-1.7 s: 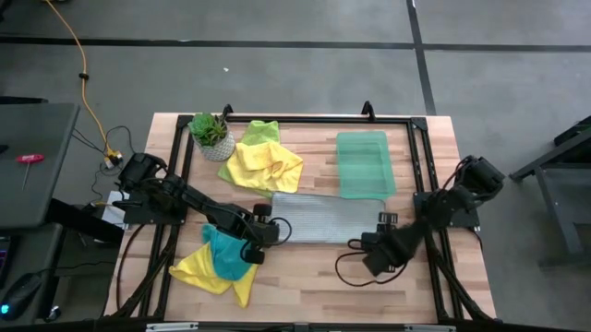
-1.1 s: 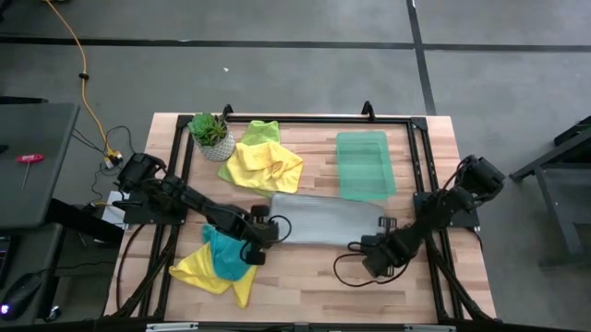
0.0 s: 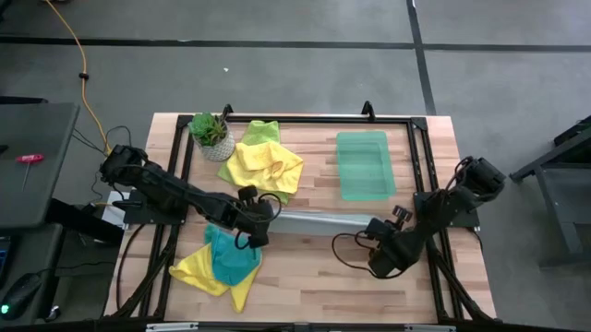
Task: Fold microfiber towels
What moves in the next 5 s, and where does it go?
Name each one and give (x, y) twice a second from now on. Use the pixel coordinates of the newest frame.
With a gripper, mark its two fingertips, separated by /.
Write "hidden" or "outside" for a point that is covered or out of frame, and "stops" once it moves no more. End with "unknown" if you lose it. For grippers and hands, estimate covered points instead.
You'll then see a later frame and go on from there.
robot's left gripper: (267, 215)/(267, 215) (263, 207)/(263, 208) (258, 199)/(260, 203) (272, 210)/(272, 217) (275, 210)/(276, 217) (283, 212)/(284, 219) (283, 212)/(283, 219) (282, 211)/(282, 219) (276, 209)/(276, 217) (275, 208)/(276, 215) (282, 224)/(281, 231)
robot's right gripper: (383, 226)/(383, 226) (377, 224)/(377, 224) (373, 218)/(376, 214) (377, 225)/(383, 212) (381, 228)/(390, 221) (372, 223)/(379, 218) (374, 216)/(374, 215) (374, 203)/(374, 203) (373, 199)/(375, 199) (364, 214)/(374, 205) (352, 226)/(358, 214)

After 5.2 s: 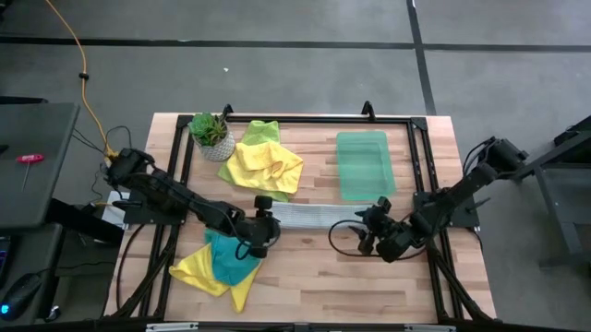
robot's left gripper: (279, 222)/(278, 229) (270, 220)/(269, 229) (269, 221)/(267, 230) (272, 224)/(272, 225) (271, 223)/(271, 223) (270, 222)/(270, 223) stops
robot's right gripper: (348, 226)/(354, 214) (347, 227)/(352, 215) (345, 229)/(351, 217) (361, 227)/(365, 214) (368, 225)/(370, 213) (372, 222)/(374, 212) (372, 227)/(373, 217) (376, 227)/(375, 218) (378, 218)/(378, 217) (375, 207)/(375, 207) (375, 206)/(375, 206)

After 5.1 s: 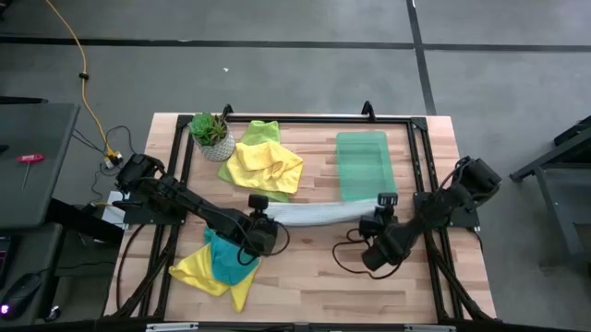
grey microfiber towel: (323, 213) (323, 216) (323, 218) (322, 219) (321, 219) (320, 220) (319, 221) (318, 222) (317, 223) (311, 223) (309, 222)
robot's left gripper: (268, 219)/(268, 219) (267, 223)/(267, 226) (274, 224)/(273, 233) (316, 219)/(315, 226) (301, 222)/(301, 222) (293, 224)/(293, 224) (292, 224)/(292, 224) (295, 226)/(295, 226) (306, 222)/(306, 222) (289, 225)/(289, 225) (296, 220)/(296, 220)
robot's right gripper: (377, 208)/(377, 208) (379, 209)/(379, 209) (377, 213)/(377, 213) (372, 218)/(372, 218) (369, 224)/(369, 224) (368, 224)/(368, 224) (382, 238)/(384, 230) (373, 251)/(376, 240) (374, 242)/(379, 231) (375, 241)/(379, 231) (371, 238)/(375, 228)

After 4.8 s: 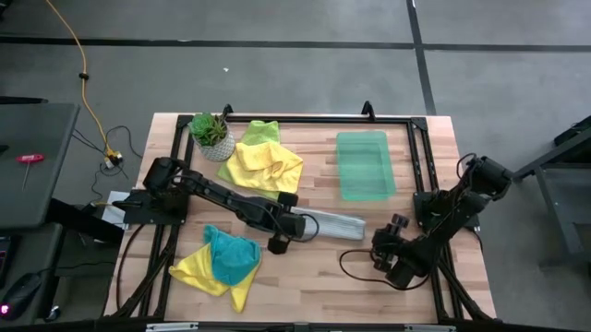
robot's left gripper: (293, 222)/(293, 222) (291, 220)/(291, 220) (281, 220)/(280, 223) (287, 216)/(285, 224) (293, 218)/(292, 226) (289, 218)/(288, 226) (268, 206)/(267, 214) (268, 207)/(267, 215) (267, 206)/(266, 214) (267, 202)/(268, 210) (271, 209)/(272, 223)
robot's right gripper: (372, 241)/(377, 230) (371, 239)/(376, 228) (375, 240)/(379, 230) (380, 244)/(384, 233) (366, 239)/(371, 229) (353, 222)/(360, 211) (344, 211)/(351, 204) (313, 222)/(315, 213) (346, 208)/(349, 200) (331, 210)/(333, 201) (329, 213)/(331, 204)

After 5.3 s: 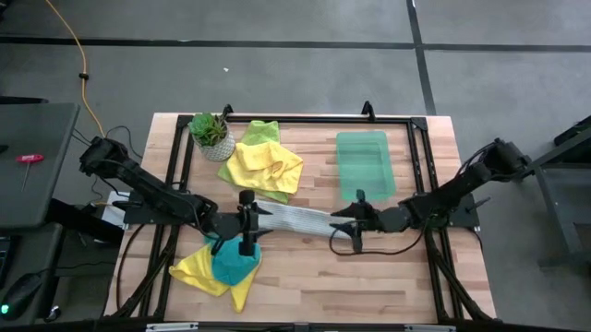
robot's left gripper: (273, 215)/(273, 229) (268, 212)/(268, 226) (267, 211)/(268, 226) (267, 211)/(268, 225) (253, 203)/(255, 217) (244, 197)/(247, 210) (246, 198)/(249, 211) (257, 202)/(258, 212) (269, 214)/(269, 215) stops
robot's right gripper: (329, 224)/(330, 216) (356, 233)/(361, 227) (361, 233)/(367, 230) (355, 230)/(367, 227) (347, 228)/(360, 226) (352, 226)/(356, 225) (382, 215)/(382, 215) (357, 215)/(357, 215) (328, 215)/(328, 215) (302, 218)/(302, 218) (293, 219)/(293, 219)

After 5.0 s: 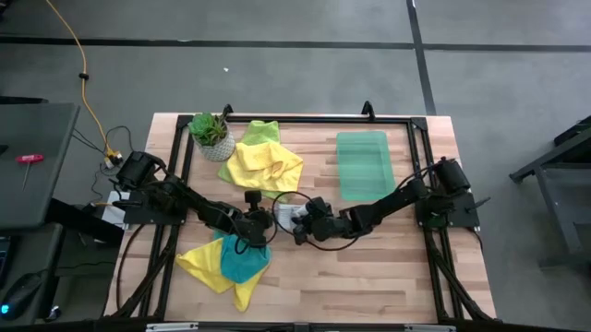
robot's left gripper: (272, 213)/(272, 214) (272, 213)/(272, 213) (271, 212)/(271, 212) (277, 207)/(277, 207) (298, 216)/(298, 222) (296, 214)/(296, 221) (291, 197)/(293, 204) (276, 196)/(277, 203) (257, 198)/(259, 206) stops
robot's right gripper: (293, 219)/(293, 219) (290, 219)/(292, 217) (290, 215)/(296, 205) (329, 218)/(336, 208) (335, 209)/(344, 200) (335, 208)/(344, 199) (335, 208)/(344, 199) (335, 211)/(344, 203) (329, 216)/(337, 210) (321, 223)/(330, 218) (320, 222)/(327, 219)

